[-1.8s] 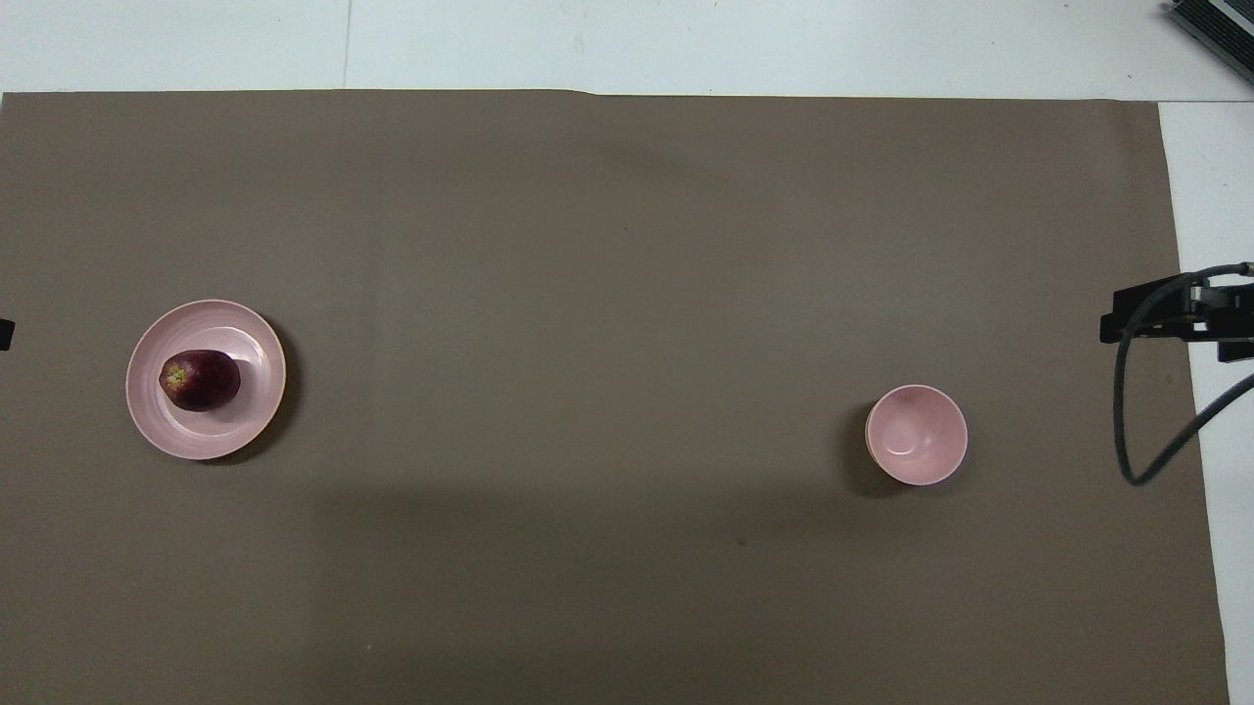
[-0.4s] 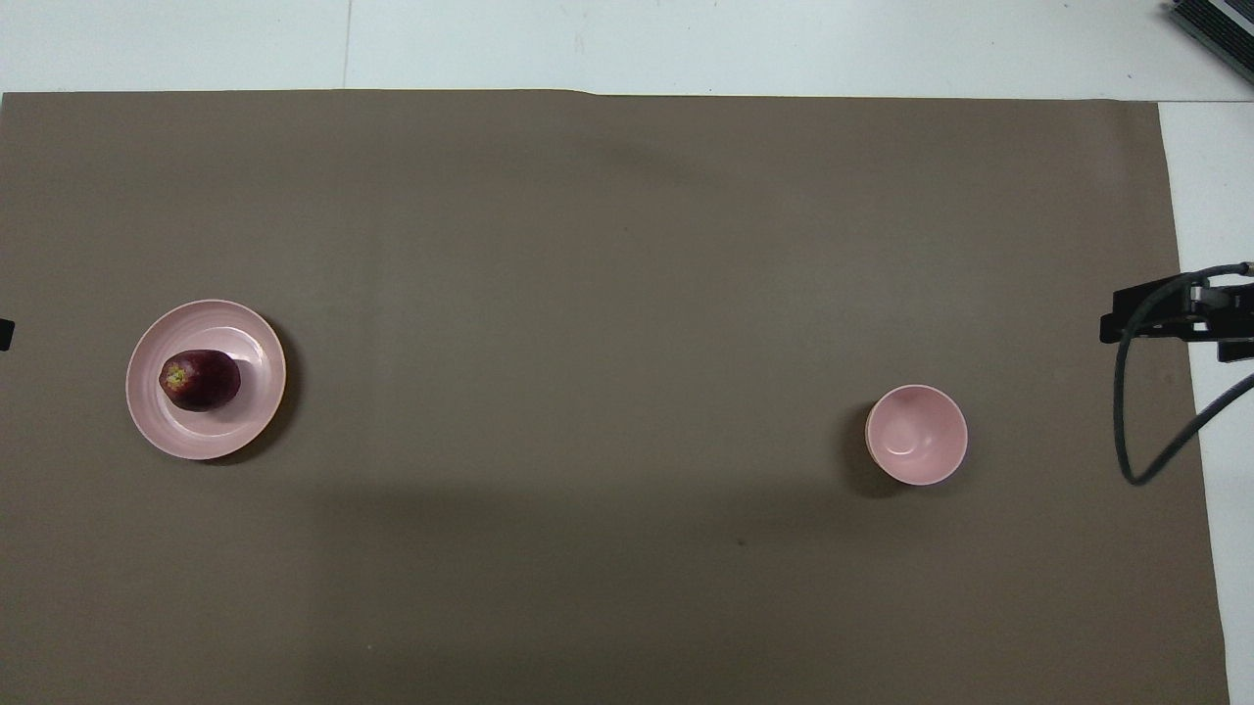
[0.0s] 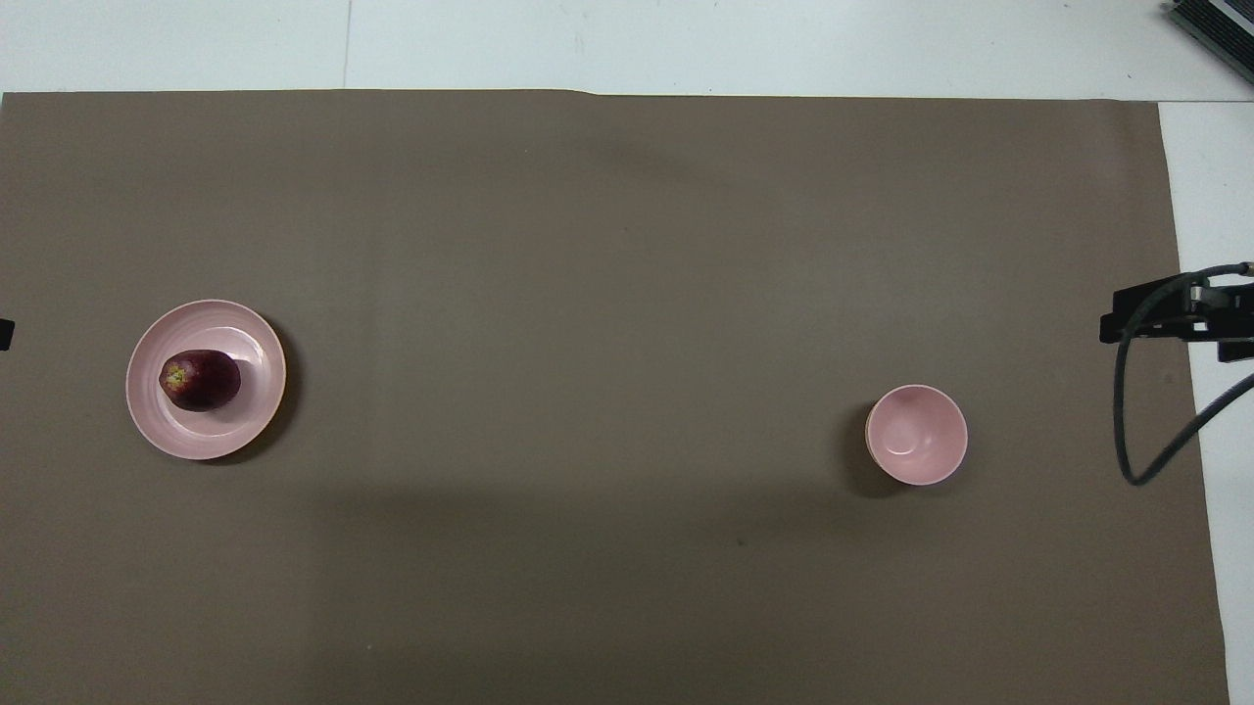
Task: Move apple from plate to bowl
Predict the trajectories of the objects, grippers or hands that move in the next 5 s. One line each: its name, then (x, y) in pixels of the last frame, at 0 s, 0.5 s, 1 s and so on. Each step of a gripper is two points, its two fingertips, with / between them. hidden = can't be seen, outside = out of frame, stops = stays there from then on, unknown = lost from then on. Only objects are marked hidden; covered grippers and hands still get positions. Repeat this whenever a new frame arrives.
robot's left gripper: outside outside outside outside outside (9, 326)/outside (104, 310)/(4, 298) (175, 314)/(90, 303) (212, 334)/(137, 326) (224, 366)/(165, 359) (219, 364)/(172, 358)

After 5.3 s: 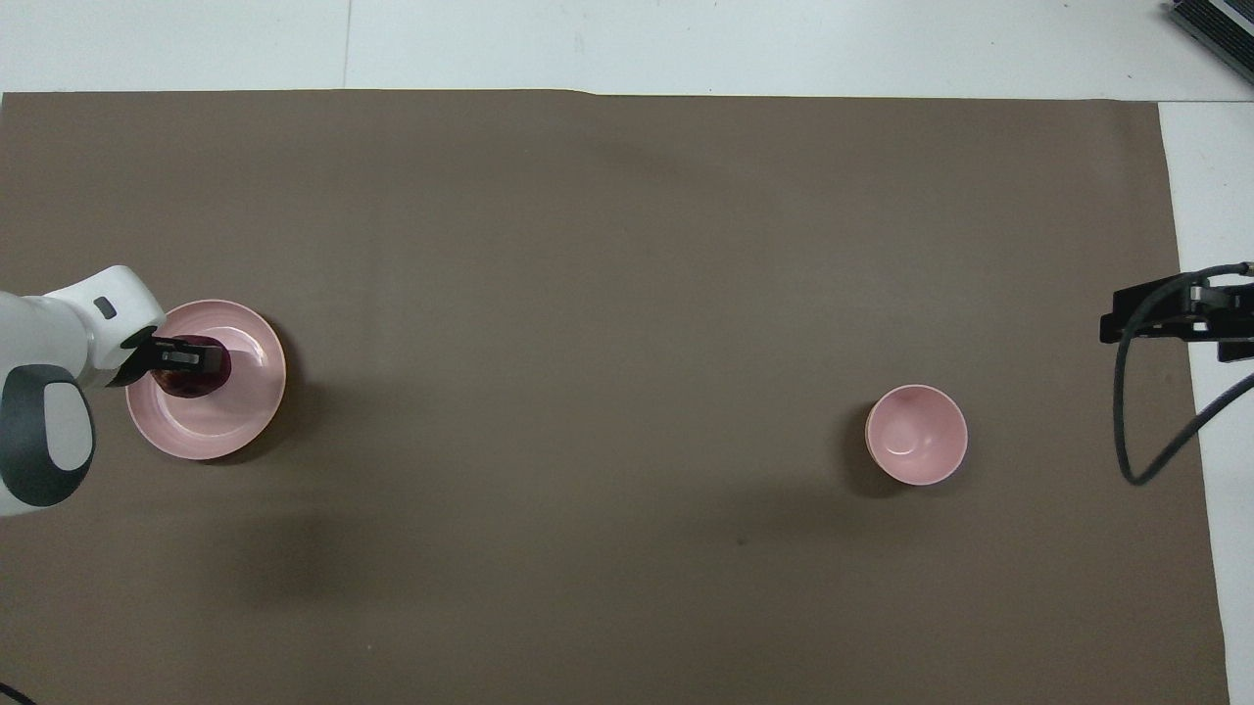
dark red apple: (192, 366) (223, 322) (325, 279) (458, 269) (570, 292) (616, 317) (619, 319) (624, 315) (655, 302) (730, 290) (831, 294)
robot's left gripper: (211, 351)/(163, 345) (236, 305)/(189, 303) (337, 254)/(300, 264) (463, 234)/(430, 249) (589, 267)/(551, 283) (633, 293)/(593, 307) (635, 292)/(595, 305) (633, 289)/(593, 303) (621, 285)/(560, 307) (511, 302)/(447, 313) (373, 291)/(296, 283)
robot's right gripper: (1220, 347)/(1110, 329) (1219, 346)/(1109, 330) (1129, 365)/(1031, 338) (904, 377)/(833, 316) (730, 350)/(682, 272) (671, 339)/(629, 261) (646, 350)/(603, 277) (639, 345)/(603, 286) (649, 334)/(617, 280) (764, 302)/(725, 256) (846, 291)/(794, 266)

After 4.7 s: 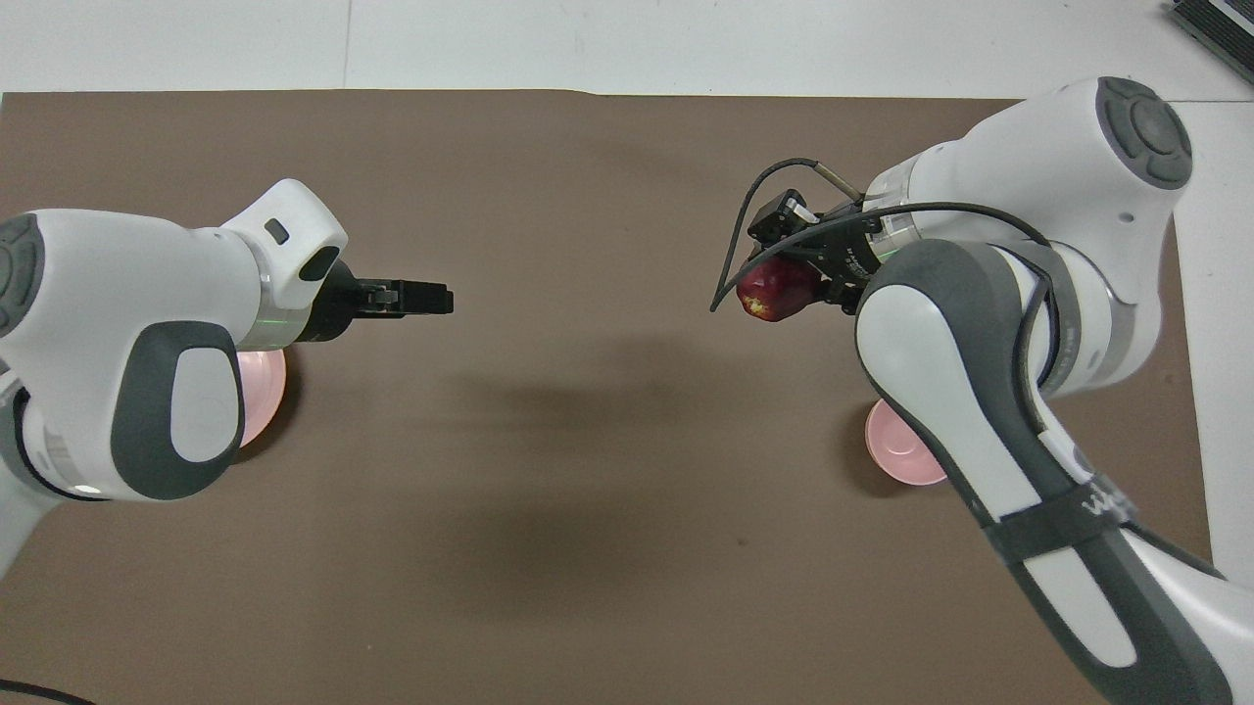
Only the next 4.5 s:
dark red apple: (776, 286) (872, 307) (932, 374) (922, 404) (916, 426) stops
robot's left gripper: (447, 298)/(376, 301) (329, 277)/(245, 269) (284, 270)/(193, 259) (207, 276)/(104, 267) (156, 313)/(43, 307) (151, 354)/(37, 348) (140, 364)/(21, 356) (133, 368)/(14, 361) stops
robot's right gripper: (800, 293)/(754, 256) (901, 294)/(845, 280) (958, 359)/(901, 359) (946, 401)/(894, 402) (955, 396)/(886, 398) (1054, 333)/(965, 337) (1188, 332)/(1078, 328) (1207, 335)/(1094, 328) stops

